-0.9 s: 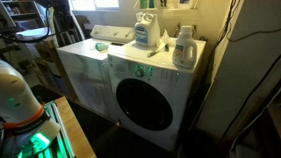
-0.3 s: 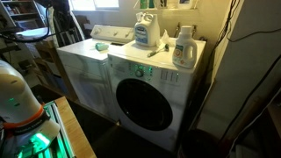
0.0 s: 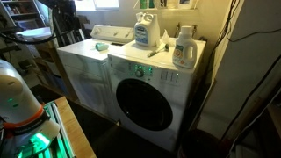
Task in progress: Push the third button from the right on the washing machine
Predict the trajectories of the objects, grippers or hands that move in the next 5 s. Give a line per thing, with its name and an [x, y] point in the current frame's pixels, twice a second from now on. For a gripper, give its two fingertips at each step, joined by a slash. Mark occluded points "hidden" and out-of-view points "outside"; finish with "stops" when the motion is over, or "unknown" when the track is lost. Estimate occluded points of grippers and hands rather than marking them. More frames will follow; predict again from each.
gripper: [78, 36]/[71, 32] [97, 50]/[88, 46] [120, 71]/[109, 67] [135, 83]/[124, 78] [142, 85]/[129, 80] [157, 89]/[150, 87] [161, 85]/[160, 85] [160, 85]/[160, 85] [161, 85]/[161, 85] [165, 86]/[165, 86] [166, 85]/[165, 85]

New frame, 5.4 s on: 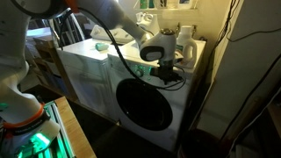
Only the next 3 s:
gripper: [166, 85]/[166, 84] [166, 85]/[166, 85] [167, 86]/[167, 86] [159, 89]/[159, 89] [152, 62]/[145, 60] [139, 42]/[127, 39] [134, 41]/[121, 39]

